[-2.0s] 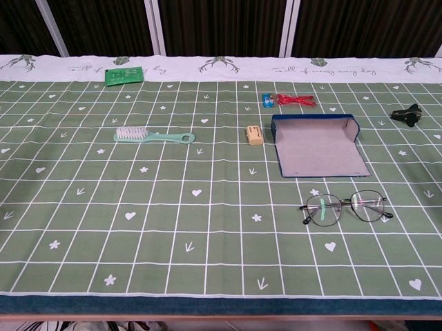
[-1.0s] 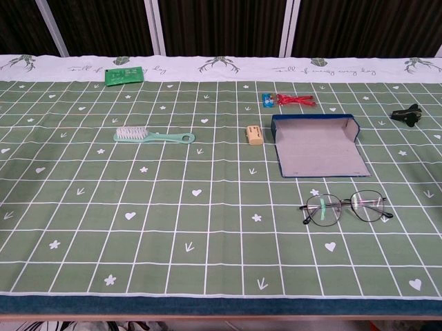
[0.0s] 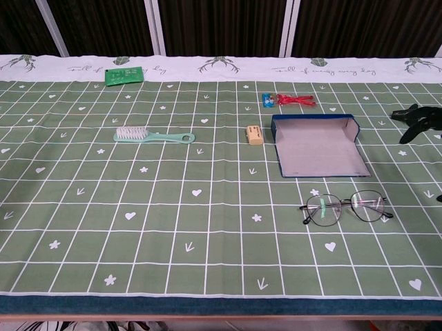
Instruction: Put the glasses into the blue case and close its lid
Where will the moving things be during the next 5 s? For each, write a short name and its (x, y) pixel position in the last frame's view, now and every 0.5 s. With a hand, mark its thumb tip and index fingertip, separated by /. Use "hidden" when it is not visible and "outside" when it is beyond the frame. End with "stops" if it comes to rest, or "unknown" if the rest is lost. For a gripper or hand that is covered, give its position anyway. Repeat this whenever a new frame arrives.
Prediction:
black-framed glasses: (346, 208) (346, 208) (346, 208) (346, 207) (345, 206) (345, 206) (343, 205) (341, 205) (338, 205) (332, 194) (324, 161)
right robot hand: (438, 199)/(402, 142) (374, 202)/(353, 173) (361, 213)/(344, 185) (352, 209)/(340, 190) (348, 205)/(342, 193) (343, 205)/(338, 194) (339, 201)/(336, 194) (338, 201)/(336, 195) (336, 200)/(335, 195) (332, 190)/(330, 185) (325, 159)/(324, 154)

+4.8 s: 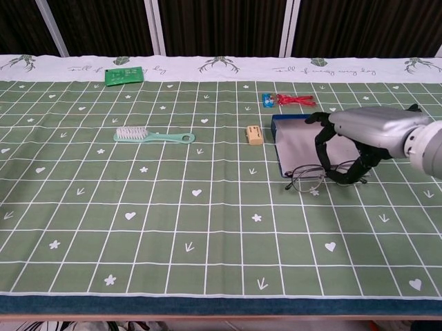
black-framed glasses: (327, 176) (320, 138) (321, 133) (318, 133) (311, 130) (314, 130) stops
right robot hand: (329, 174)/(327, 169) (320, 136)/(319, 131) (320, 129)/(319, 125) (317, 130)/(315, 126) (311, 126)/(309, 122) (314, 126)/(313, 122) (317, 127)/(315, 123) (316, 124)/(309, 115) (337, 134)/(314, 91) (357, 164)/(334, 123) (345, 181)/(324, 141)

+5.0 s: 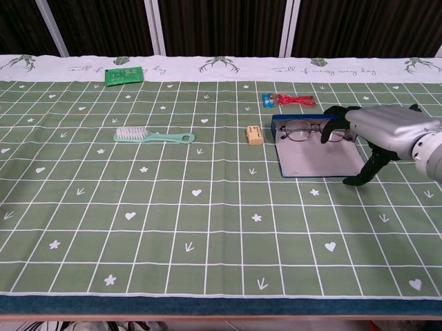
black-framed glasses: (316, 130) (316, 130) (316, 130) (316, 130) (316, 130) (314, 128) (313, 124) (312, 122) (312, 121) (312, 122) (309, 126)
blue glasses case: (319, 146) (319, 146) (319, 146) (319, 146) (319, 145) (317, 142) (314, 132) (313, 127) (314, 127) (314, 127) (312, 132)
right robot hand: (345, 181)/(324, 141) (337, 180)/(320, 145) (332, 180)/(317, 149) (330, 180)/(317, 151) (328, 178)/(318, 153) (326, 174)/(316, 154) (322, 157)/(312, 139) (320, 143)/(312, 128) (319, 138)/(315, 126) (319, 141)/(316, 132) (319, 144)/(316, 135)

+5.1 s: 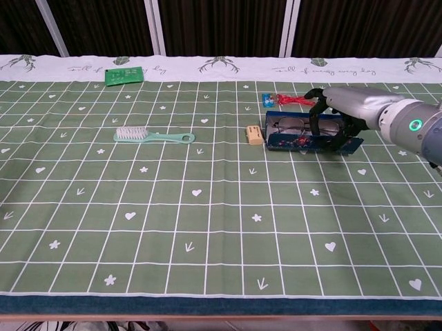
blue glasses case: (312, 133) (315, 143) (311, 142) (309, 139) (308, 142) (308, 142) (308, 142) (309, 142) stops
right robot hand: (320, 144)/(316, 135) (323, 141)/(321, 132) (317, 135)/(315, 124) (313, 129)/(311, 118) (314, 131)/(293, 103) (324, 137)/(299, 100) (330, 148)/(305, 114) (328, 149)/(311, 123) (336, 148)/(317, 118) (377, 146)/(346, 92) (441, 131)/(424, 78)

